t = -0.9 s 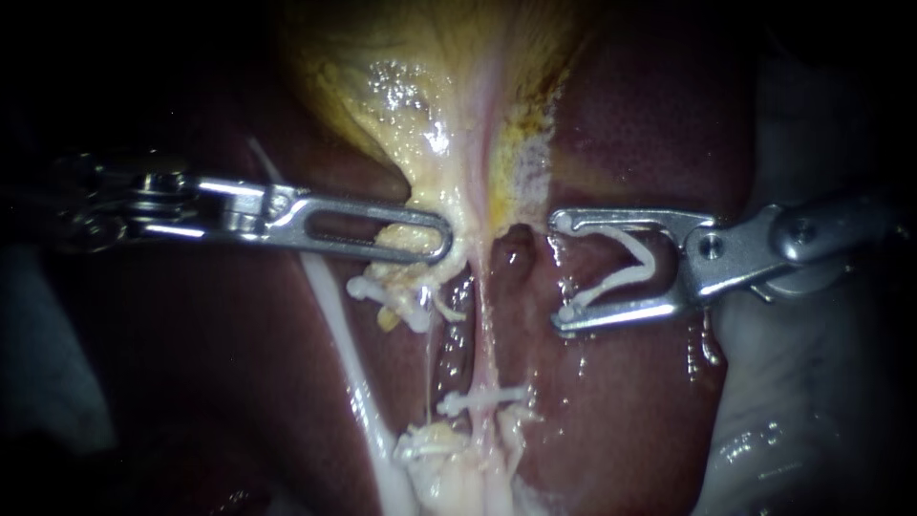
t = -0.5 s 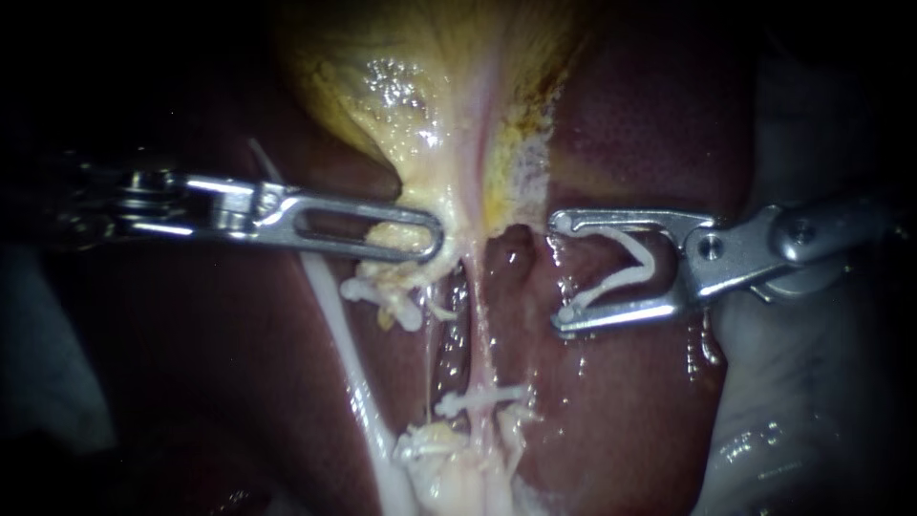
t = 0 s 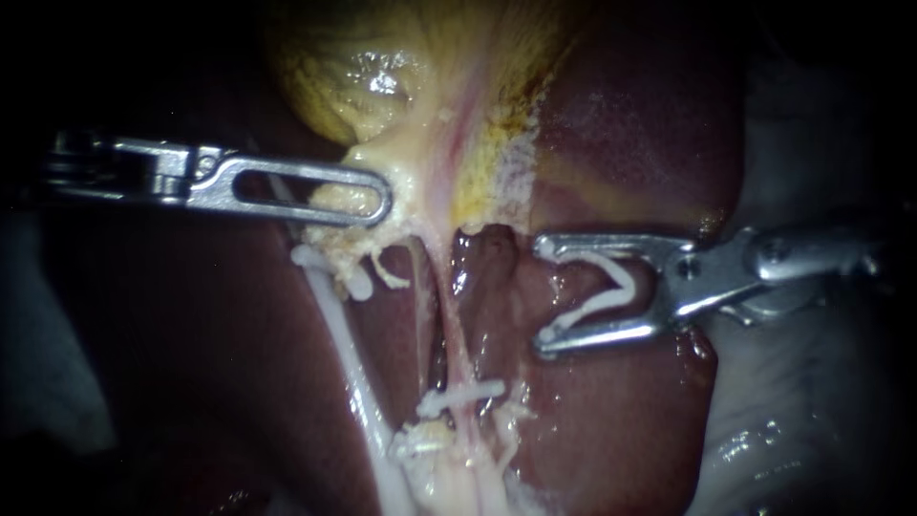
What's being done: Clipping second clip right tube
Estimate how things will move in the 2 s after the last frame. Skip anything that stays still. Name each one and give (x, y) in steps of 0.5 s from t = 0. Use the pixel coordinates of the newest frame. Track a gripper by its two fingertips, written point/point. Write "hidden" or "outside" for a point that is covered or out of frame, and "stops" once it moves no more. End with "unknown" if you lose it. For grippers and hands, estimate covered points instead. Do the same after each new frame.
white surgical clip: (589, 294) (507, 348) (474, 380) (452, 394) (449, 387)
right gripper: (534, 247)/(537, 347) (466, 314)/(457, 393) (431, 350)/(425, 421) (406, 376)/(401, 423) (400, 383)/(396, 398)

